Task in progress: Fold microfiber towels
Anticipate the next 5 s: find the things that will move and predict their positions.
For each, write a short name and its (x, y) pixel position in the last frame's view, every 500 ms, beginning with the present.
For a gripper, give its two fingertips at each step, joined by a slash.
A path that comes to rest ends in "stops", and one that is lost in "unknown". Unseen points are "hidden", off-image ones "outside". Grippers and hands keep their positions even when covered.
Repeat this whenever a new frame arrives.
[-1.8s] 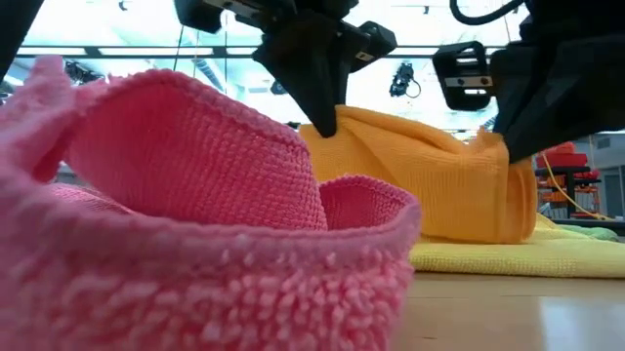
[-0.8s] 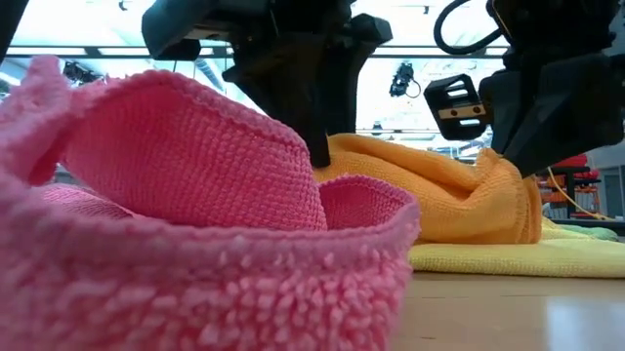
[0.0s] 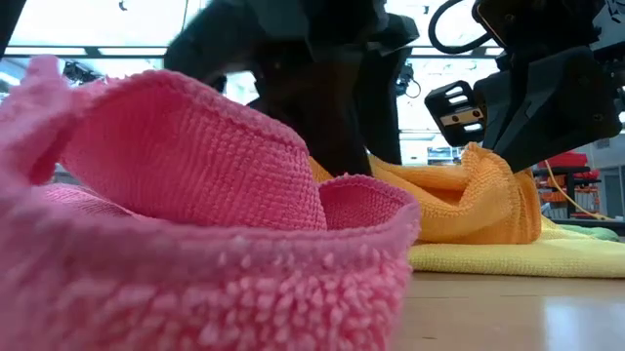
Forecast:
orange microfiber towel: (420, 198) (420, 197) (418, 200) (424, 191) (431, 181) (438, 178) (441, 191) (441, 200) (440, 202) stops
robot's left gripper: (393, 167)/(367, 191) (384, 172)/(370, 187) (364, 185)/(360, 188) (373, 149)/(370, 150) (403, 151)/(401, 152) (422, 147)/(420, 147) (421, 182)/(421, 183) (425, 188)/(421, 196) (427, 160)/(417, 171) (409, 166)/(399, 176) (407, 167)/(398, 176)
robot's right gripper: (489, 174)/(488, 174) (486, 168)/(484, 168) (520, 148)/(481, 153) (455, 195)/(439, 183) (461, 226)/(445, 214) (489, 192)/(477, 183) (507, 190)/(495, 181) (532, 174)/(519, 167) (514, 143)/(501, 137) (512, 187)/(489, 181) (503, 210)/(491, 205)

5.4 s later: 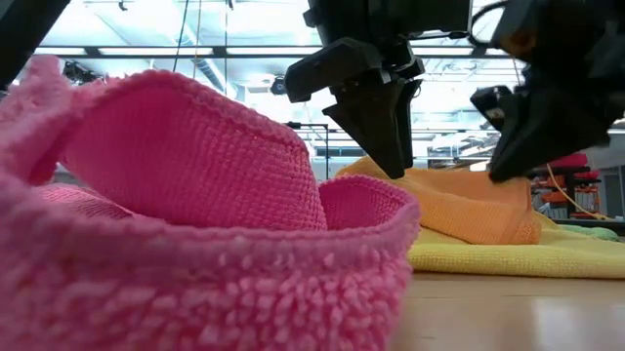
orange microfiber towel: (439, 202) (437, 204) (441, 203) (444, 203) (446, 199) (443, 182) (440, 174) (436, 170) (431, 167) (356, 129) (250, 83)
yellow microfiber towel: (488, 250) (488, 250) (488, 250) (488, 250) (486, 247) (477, 236) (474, 234) (476, 236) (478, 239) stops
robot's left gripper: (406, 167)/(397, 175) (406, 166)/(397, 174) (426, 163)/(415, 175) (437, 176)/(420, 209) (421, 192)/(408, 217) (414, 198)/(411, 202) (415, 173)/(411, 183) (424, 170)/(421, 180) (407, 188)/(406, 191) (347, 105)/(346, 105) (201, 49)/(199, 46)
robot's right gripper: (490, 179)/(488, 179) (483, 190)/(481, 189) (480, 217)/(476, 215) (475, 215)/(468, 211) (475, 221)/(469, 217) (484, 205)/(477, 202) (499, 153)/(491, 153) (500, 161)/(492, 160) (498, 158)/(489, 157) stops

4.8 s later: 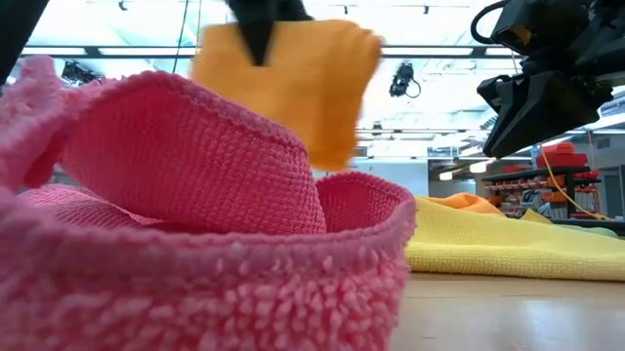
orange microfiber towel: (283, 92) (201, 69) (154, 92) hidden hidden (122, 190) (122, 190) (122, 190) hidden hidden hidden
robot's left gripper: (257, 67)/(255, 64) (183, 18)/(181, 15) (149, 66)/(148, 64) (129, 99)/(127, 96) (114, 132)/(112, 130) (92, 143)/(91, 141) (31, 155)/(28, 150) (78, 189)/(59, 168) (144, 180)/(112, 149) (218, 174)/(200, 164) (232, 154)/(227, 151)
robot's right gripper: (495, 156)/(487, 155) (493, 153)/(485, 152) (445, 128)/(439, 125) (418, 94)/(413, 94) (414, 83)/(409, 84) (425, 73)/(420, 75) (432, 62)/(426, 65) (431, 60)/(425, 63) (431, 60)/(425, 63) (422, 67)/(417, 69) (396, 87)/(392, 88)

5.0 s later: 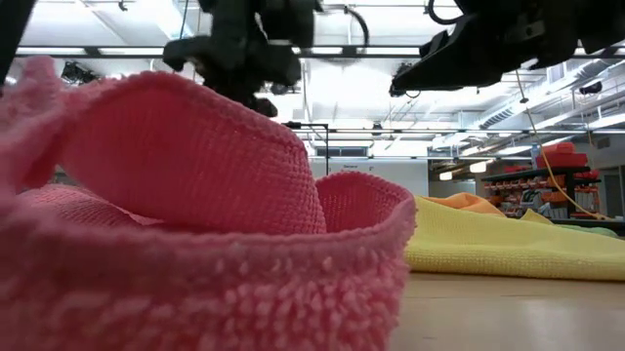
robot's left gripper: (232, 154)/(227, 151) (227, 160)/(226, 160) (203, 198)/(201, 197) (159, 196)/(159, 196) (120, 210)/(119, 210) (147, 195)/(146, 195) (149, 189)/(146, 189) (213, 121)/(208, 119) (278, 103)/(270, 100) (282, 103)/(277, 102) (264, 114)/(259, 113)
robot's right gripper: (396, 87)/(392, 88) (393, 73)/(390, 74) (392, 73)/(389, 74) (388, 67)/(385, 68) (389, 66)/(386, 67) (388, 62)/(385, 64) (389, 61)/(386, 63) (389, 61)/(386, 63) (390, 76)/(385, 82) (368, 174)/(371, 173) (357, 218)/(358, 212)

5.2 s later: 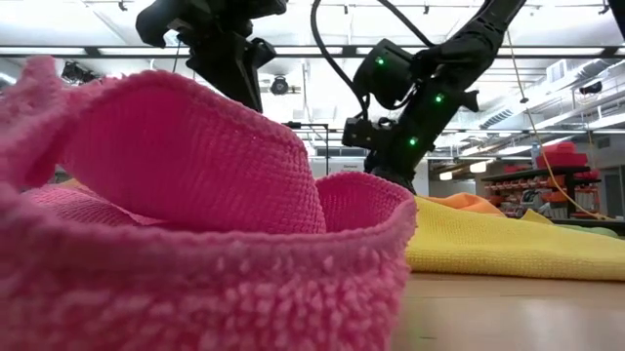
pink microfiber towel: hidden hidden hidden hidden hidden (386, 200) (360, 74) (431, 111) (513, 179) (533, 201) (535, 203)
robot's left gripper: (260, 116)/(256, 115) (250, 118)/(247, 118) (248, 91)/(247, 91) (246, 92)/(244, 92) (244, 93)/(243, 93) (240, 95)/(239, 95) (257, 93)/(255, 92) (263, 89)/(260, 88) (267, 86)/(264, 86) stops
robot's right gripper: (356, 218)/(357, 212) (366, 229)/(366, 226) (359, 205)/(358, 203) (357, 209)/(357, 204) (383, 215)/(382, 214) (374, 186)/(374, 186) outside (377, 46)/(377, 47) (507, 128)/(506, 130) (571, 160)/(559, 171) (579, 168)/(569, 183)

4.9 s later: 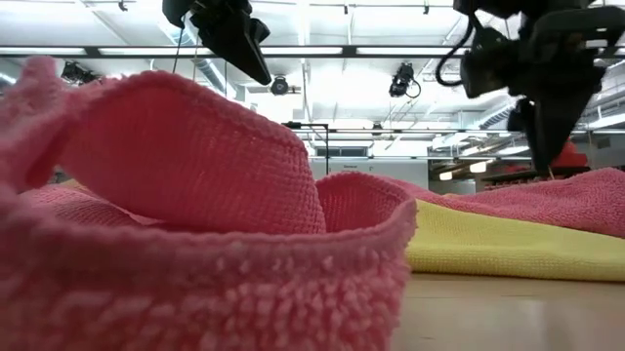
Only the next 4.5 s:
pink microfiber towel: (535, 203) (535, 203) (535, 177) (520, 122) (517, 109) (485, 94) (459, 37) (466, 24) (513, 63) (535, 106)
robot's left gripper: (270, 83)/(268, 83) (270, 83)/(268, 82) (346, 77)/(345, 76) (402, 17)/(400, 10) outside outside outside outside outside (557, 88)/(558, 83)
robot's right gripper: (559, 158)/(549, 172) outside/(620, 198) (623, 134)/(622, 134) outside (525, 9)/(525, 10) outside outside outside outside outside

